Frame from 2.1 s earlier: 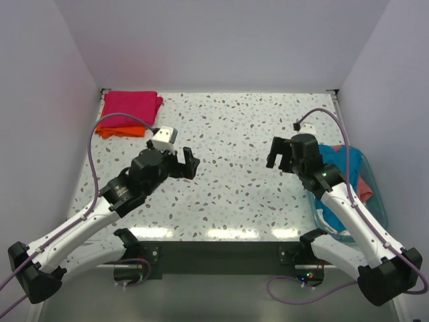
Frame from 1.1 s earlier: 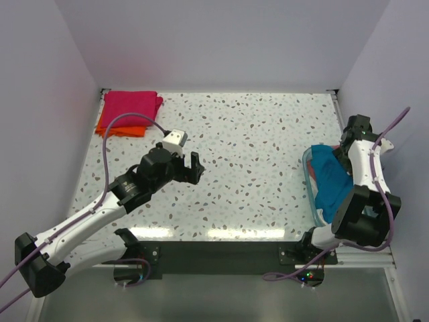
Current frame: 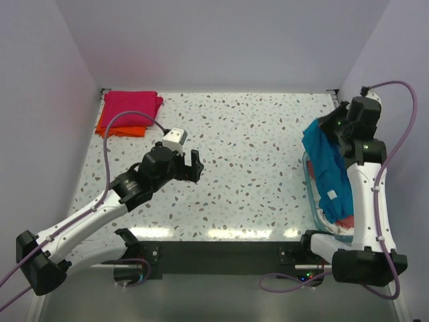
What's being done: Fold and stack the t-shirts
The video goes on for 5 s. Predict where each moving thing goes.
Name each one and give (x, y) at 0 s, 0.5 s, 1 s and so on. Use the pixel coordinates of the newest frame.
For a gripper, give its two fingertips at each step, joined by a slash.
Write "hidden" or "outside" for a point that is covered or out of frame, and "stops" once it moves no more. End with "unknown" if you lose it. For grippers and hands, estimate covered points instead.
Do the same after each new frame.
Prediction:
teal blue t-shirt: (330, 170) (238, 128) (216, 136) (223, 136) (221, 139) (234, 142) (256, 142) (262, 138) (246, 124) (251, 117) (284, 126)
robot's left gripper: (180, 159)/(203, 166) (162, 148)/(187, 148) (164, 148)/(185, 147) (193, 172)/(213, 176) (202, 166)/(217, 170) (209, 170)/(209, 170) (221, 164)/(222, 165) (233, 172)/(233, 172) (179, 132)/(179, 132) (236, 134)/(236, 134) (222, 132)/(222, 132)
robot's right gripper: (320, 120)/(320, 120) (247, 81)/(247, 81) (236, 88)/(236, 88) (242, 88)/(242, 88) (242, 95)/(242, 95) (255, 96)/(255, 96) (286, 91)/(286, 91) (302, 71)/(302, 71) (255, 70)/(255, 70) (319, 54)/(319, 54) (314, 34)/(314, 34)

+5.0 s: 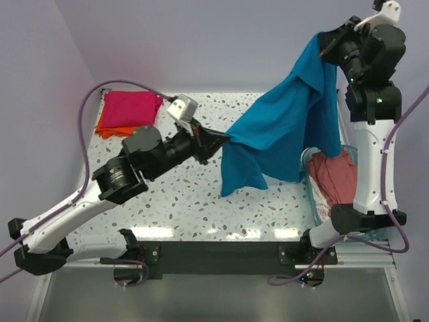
teal blue t-shirt: (288, 124) (217, 150) (209, 159) (209, 159) (209, 159) (209, 159) (209, 159) (208, 158) (206, 146) (206, 134) (205, 116)
robot's left gripper: (227, 134)/(228, 134) (163, 173)/(163, 173) (141, 172)/(142, 172) (132, 177)/(141, 165) (142, 192)/(153, 181) (138, 196)/(148, 185) (139, 189)/(144, 184) (145, 174)/(145, 174) (118, 119)/(118, 119) (106, 79)/(106, 79) (147, 34)/(147, 34)
robot's right gripper: (319, 35)/(319, 35) (204, 94)/(208, 95) (215, 95)/(233, 95) (259, 160)/(274, 162) (272, 191)/(285, 195) (271, 190)/(284, 195) (272, 188)/(281, 192) (277, 190)/(277, 190) (304, 122)/(304, 122) (313, 100)/(313, 100) (278, 66)/(278, 66)

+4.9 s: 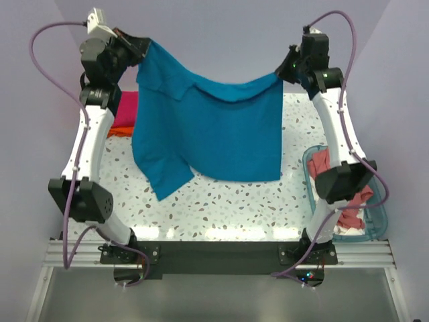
teal blue t-shirt: (205, 123) (202, 63) (209, 125) (210, 138) (212, 150) (210, 149) stops
robot's left gripper: (148, 38)/(148, 38) (128, 31)/(128, 31) (152, 148)/(152, 148) (145, 175)/(145, 175) (144, 187)/(144, 187) (144, 177)/(144, 177) (146, 152)/(146, 151) (152, 186)/(158, 180) (149, 196)/(157, 190) (155, 199)/(163, 193) (164, 196)/(164, 196)
robot's right gripper: (278, 70)/(278, 71) (294, 60)/(294, 60) (275, 162)/(275, 162) (282, 183)/(282, 183) (289, 186)/(289, 186) (289, 174)/(289, 174) (284, 151)/(284, 151) (282, 158)/(282, 158) (282, 159)/(282, 159) (281, 161)/(281, 161) (281, 163)/(281, 163)

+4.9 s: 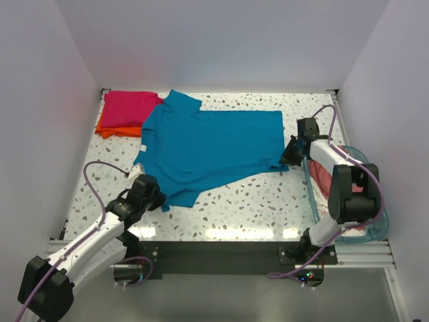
teal blue t-shirt: (209, 148) (211, 144) (213, 138) (211, 136) (210, 136) (210, 135) (210, 135) (210, 135) (210, 135) (207, 138) (206, 164)
robot's left gripper: (164, 196)/(165, 196) (162, 174)/(162, 174) (153, 156)/(153, 156) (156, 145)/(156, 145) (150, 141)/(158, 131) (132, 156)/(140, 145) (136, 173)/(145, 161) (138, 173)/(145, 163) (142, 166)/(142, 166) (130, 160)/(130, 160) (125, 188)/(127, 186)
robot's right gripper: (280, 162)/(281, 163) (284, 160)/(285, 160) (290, 153)/(290, 153) (285, 148)/(285, 148) (280, 139)/(286, 145) (284, 148)/(289, 152) (278, 160)/(285, 164) (280, 163)/(287, 167) (283, 160)/(283, 160) (285, 161)/(285, 161) (284, 190)/(285, 191)

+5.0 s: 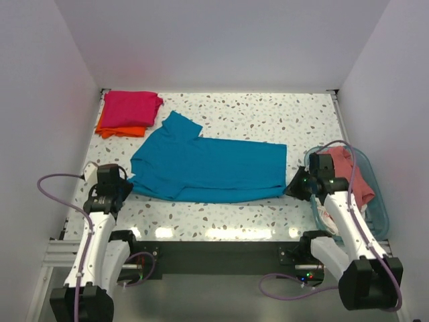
robot's left gripper: (125, 189)/(128, 184) (127, 179)/(134, 172) (132, 192)/(140, 184) (132, 190)/(139, 184) (135, 186)/(136, 185) (133, 180)/(137, 177) (133, 188)/(138, 184) (138, 183)/(138, 183) (140, 168)/(140, 168) (142, 158)/(142, 158) (146, 151)/(146, 151)
robot's right gripper: (284, 191)/(286, 192) (273, 180)/(280, 182) (268, 179)/(275, 180) (269, 181)/(276, 182) (270, 181)/(276, 182) (270, 183)/(276, 184) (270, 182)/(276, 183) (270, 182)/(276, 183) (268, 181)/(275, 182) (271, 181)/(279, 182) (273, 186)/(282, 188)

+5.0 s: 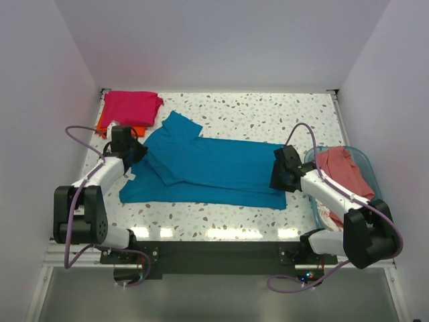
robot's left gripper: (146, 150)/(146, 150) (147, 145)/(147, 145) (147, 143)/(147, 143) (148, 142)/(148, 142) (149, 143)/(149, 143) (146, 145)/(152, 138) (152, 161)/(160, 153) (162, 178)/(169, 172) (169, 167)/(170, 166) (176, 150)/(176, 150) (165, 119)/(173, 113)
robot's right gripper: (273, 186)/(282, 188) (274, 191)/(283, 194) (278, 190)/(278, 190) (281, 180)/(281, 180) (279, 174)/(279, 174) (273, 167)/(281, 171) (272, 156)/(283, 160) (267, 159)/(278, 163) (268, 161)/(278, 164) (268, 161)/(278, 164) (267, 151)/(279, 155)

